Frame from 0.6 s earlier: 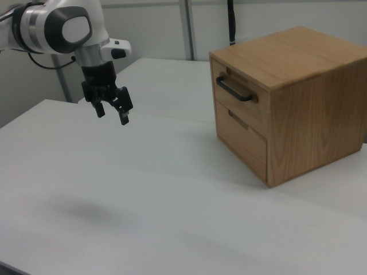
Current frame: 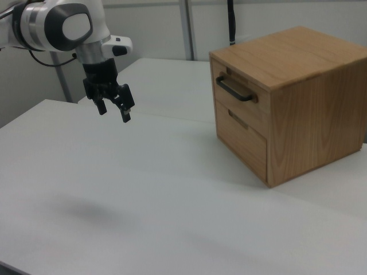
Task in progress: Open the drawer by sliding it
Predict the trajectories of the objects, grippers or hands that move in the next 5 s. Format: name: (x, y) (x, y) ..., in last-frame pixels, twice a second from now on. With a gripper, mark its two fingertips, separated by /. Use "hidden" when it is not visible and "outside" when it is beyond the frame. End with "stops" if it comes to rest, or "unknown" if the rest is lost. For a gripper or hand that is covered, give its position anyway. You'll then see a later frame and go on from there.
wooden drawer with black handle: (242, 96) (242, 96) (242, 96) (242, 96) (242, 96) (242, 96) (242, 96) (239, 98) (235, 100) (231, 102) (226, 103)
gripper: (128, 121)/(106, 114) (131, 120)/(106, 116) (171, 103)/(143, 108) (199, 88)/(174, 102) (219, 77)/(197, 98) (234, 79)/(217, 103) (232, 87)/(224, 100) (234, 90)/(230, 98) (233, 90)/(230, 95) (210, 95)/(207, 100) (191, 98)/(188, 103)

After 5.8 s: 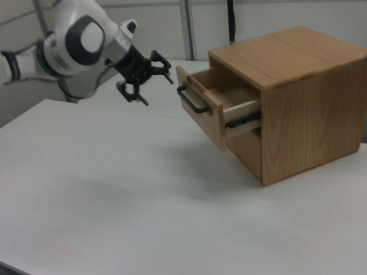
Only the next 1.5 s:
gripper: (171, 84)/(149, 103) (137, 96)/(110, 102) (122, 113)/(99, 110) unknown

